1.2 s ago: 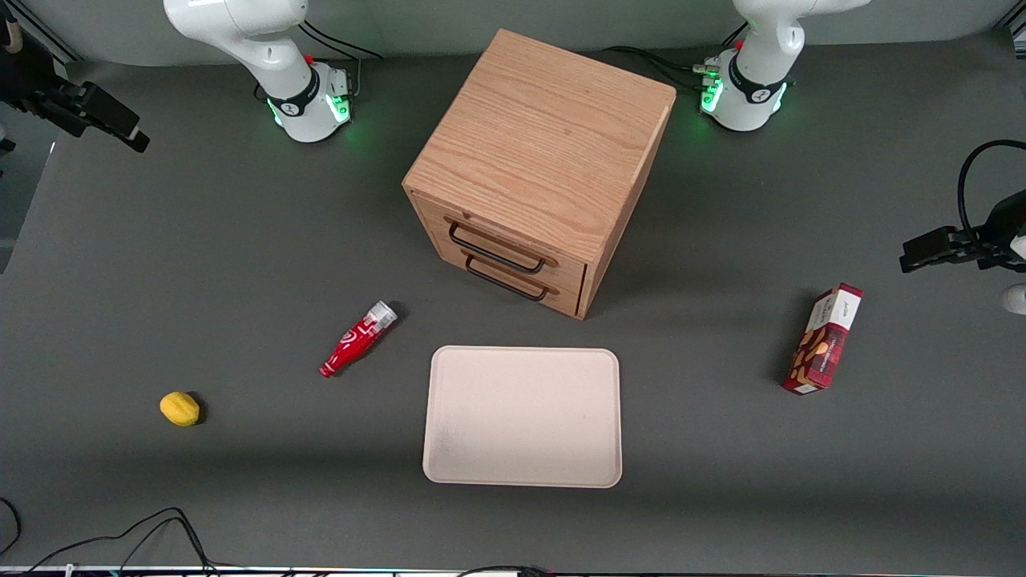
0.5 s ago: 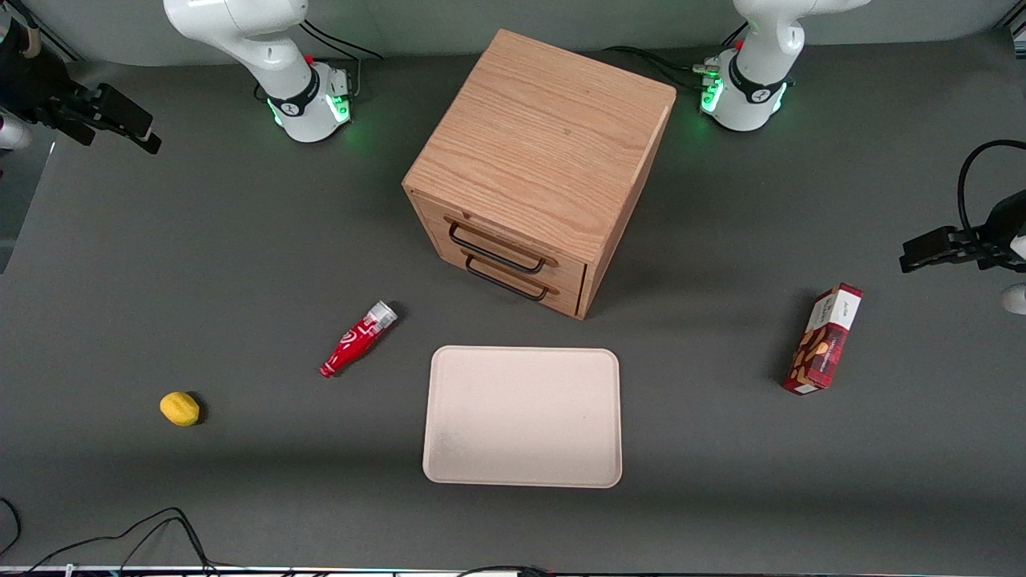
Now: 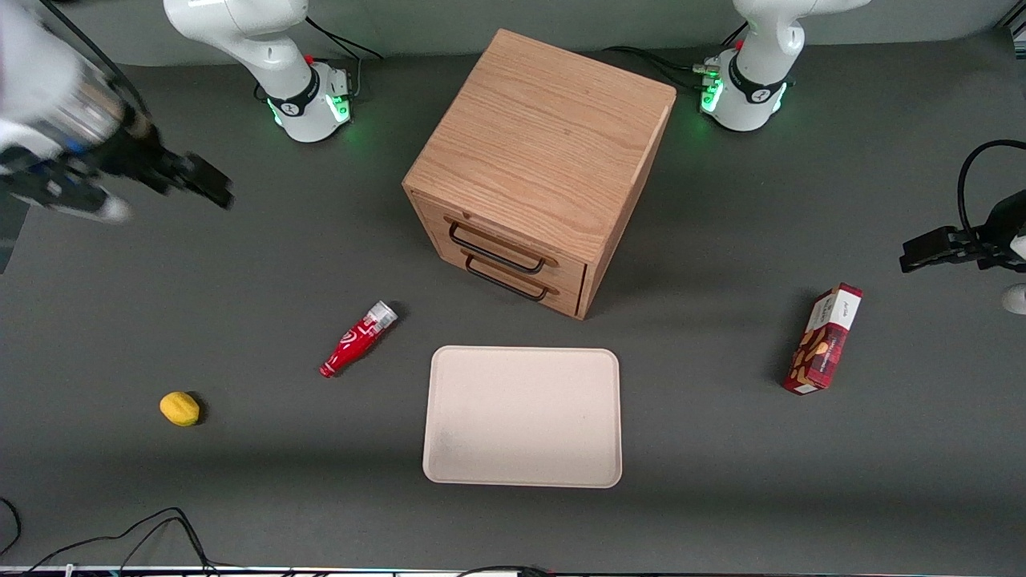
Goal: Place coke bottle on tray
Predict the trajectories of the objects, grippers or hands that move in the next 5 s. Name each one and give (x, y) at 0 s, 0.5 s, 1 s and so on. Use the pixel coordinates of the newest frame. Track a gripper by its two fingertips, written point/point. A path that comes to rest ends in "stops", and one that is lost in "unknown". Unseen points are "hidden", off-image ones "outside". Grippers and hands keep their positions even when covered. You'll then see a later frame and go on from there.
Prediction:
red coke bottle: (359, 338) (359, 338) (359, 338) (359, 339) (361, 344) (382, 364) (408, 387) (427, 401) (440, 406) (452, 411) (457, 412)
gripper: (179, 196)/(235, 210) (299, 304)/(334, 335) (339, 331)/(366, 361) (351, 328)/(374, 355) (363, 332)/(378, 350) (308, 323)/(334, 336) (358, 357)/(388, 362) (436, 403)/(460, 406) (440, 406)/(463, 409) (428, 410)/(468, 414) (429, 417)/(469, 421)

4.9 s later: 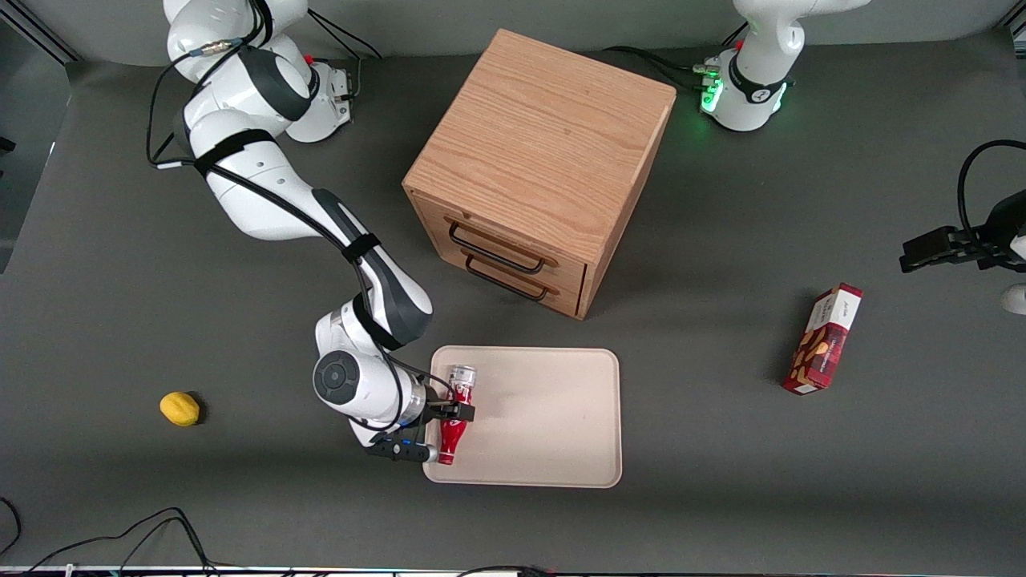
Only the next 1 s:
gripper: (429, 414)/(469, 418) (358, 402)/(411, 404) (121, 280)/(188, 283)

